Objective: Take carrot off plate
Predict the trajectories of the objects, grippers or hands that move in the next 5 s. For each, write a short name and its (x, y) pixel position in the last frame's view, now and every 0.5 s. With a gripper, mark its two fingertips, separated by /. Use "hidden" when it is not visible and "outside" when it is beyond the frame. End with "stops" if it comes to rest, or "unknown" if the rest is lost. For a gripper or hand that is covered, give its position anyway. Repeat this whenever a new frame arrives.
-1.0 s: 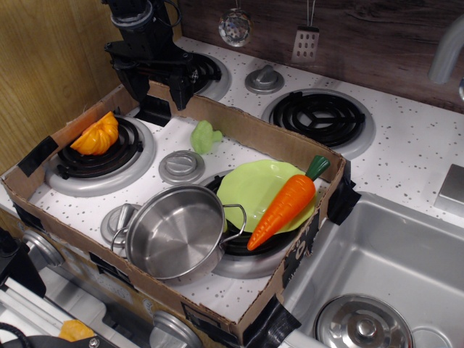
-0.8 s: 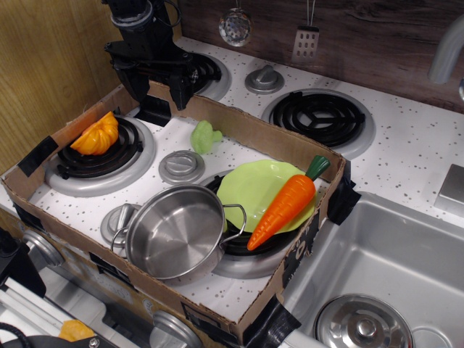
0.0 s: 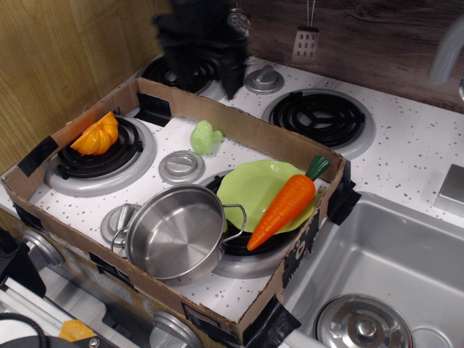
orange toy carrot: (287, 203) (287, 203) (287, 203) (287, 203) (283, 201) (273, 188) (288, 173) (257, 125) (191, 117) (114, 157) (75, 180)
black robot gripper: (184, 86)/(231, 98) (242, 118)/(295, 138) (254, 168)/(309, 194) (250, 180)/(300, 207) (250, 199)/(297, 224) (256, 193)/(290, 210) (270, 178)/(307, 194) (236, 142)/(278, 145) (170, 137)/(212, 130) (102, 178)/(139, 164) (66, 202)/(102, 184)

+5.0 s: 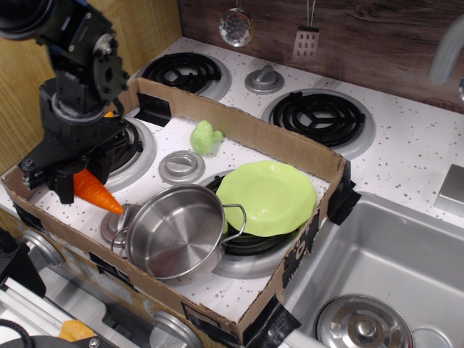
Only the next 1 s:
orange toy carrot: (75, 180) (67, 202) (62, 213)
black robot gripper: (66, 202)/(102, 184) (58, 211)/(104, 190) (42, 207)/(100, 184)

